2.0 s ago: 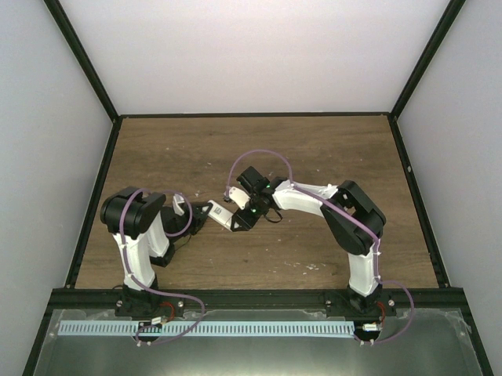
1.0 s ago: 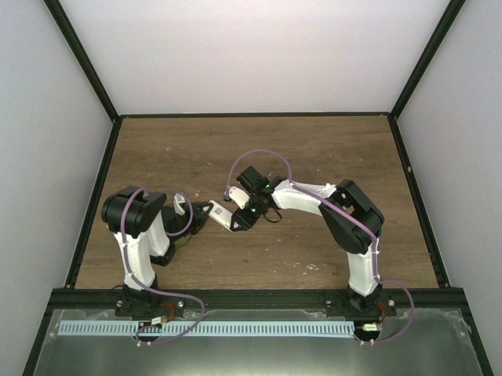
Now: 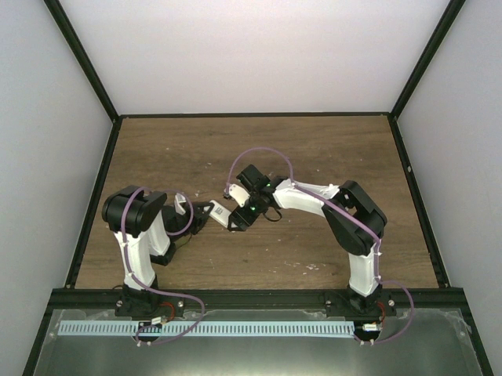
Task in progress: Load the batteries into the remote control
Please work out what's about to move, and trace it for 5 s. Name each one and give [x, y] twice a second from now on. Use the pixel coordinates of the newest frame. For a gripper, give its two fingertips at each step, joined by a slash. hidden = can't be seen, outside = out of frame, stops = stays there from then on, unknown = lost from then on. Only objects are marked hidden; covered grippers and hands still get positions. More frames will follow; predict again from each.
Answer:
robot's right gripper: [229, 227]/[241, 214] [232, 221]/[246, 206] [234, 220]/[247, 206] [232, 219]/[246, 205] [229, 215]/[244, 202] [233, 225]/[246, 213] [233, 227]/[243, 217] [232, 223]/[239, 215] [230, 222]/[237, 215] [229, 222]/[236, 215] [224, 217]/[238, 205]

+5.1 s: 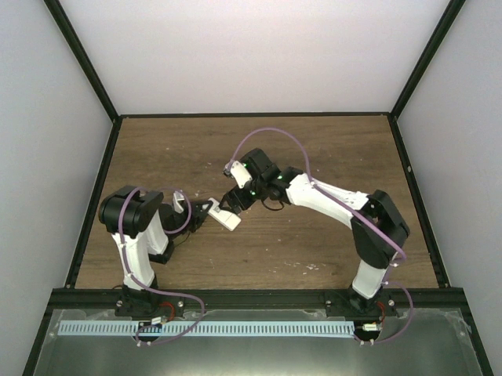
white remote control: [223, 214] [227, 212] [232, 210] [234, 210] [235, 211] [235, 211] [236, 210] [237, 209] [236, 207] [238, 207] [240, 210]
robot's left gripper: [211, 203]/[211, 202] [220, 193]/[220, 192] [224, 195]/[223, 194] [225, 196]/[225, 195] [226, 196]/[226, 195] [226, 196]/[226, 195] [227, 196]/[227, 195] [228, 192]/[228, 192] [228, 193]/[228, 192] [232, 190]/[232, 190] [234, 193]/[234, 193]
robot's right gripper: [222, 205]/[237, 191] [240, 205]/[256, 194] [241, 214]/[252, 204] [243, 219]/[249, 214] [243, 219]/[247, 217] [243, 221]/[245, 220] [241, 219]/[247, 215] [241, 218]/[249, 212] [248, 225]/[256, 218] [246, 223]/[255, 217] [241, 219]/[247, 215]

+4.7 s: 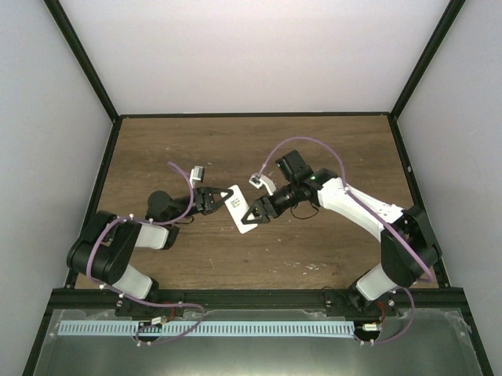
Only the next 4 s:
white remote control: [240, 209] [241, 210] [242, 211] [252, 208] [281, 206] [294, 205] stops
robot's left gripper: [233, 192]/[233, 192] [235, 194]/[234, 194] [235, 193]/[234, 193] [227, 191]/[229, 188] [197, 187]/[207, 183] [190, 197]/[202, 191] [188, 198]/[201, 192] [174, 186]/[194, 178] [155, 176]/[180, 166]
robot's right gripper: [244, 220]/[252, 214] [240, 219]/[245, 216] [241, 218]/[243, 217] [245, 215]/[246, 214] [281, 214]/[284, 213] [300, 208]/[304, 206] [289, 213]/[304, 203] [263, 195]/[292, 182] [254, 178]/[284, 167]

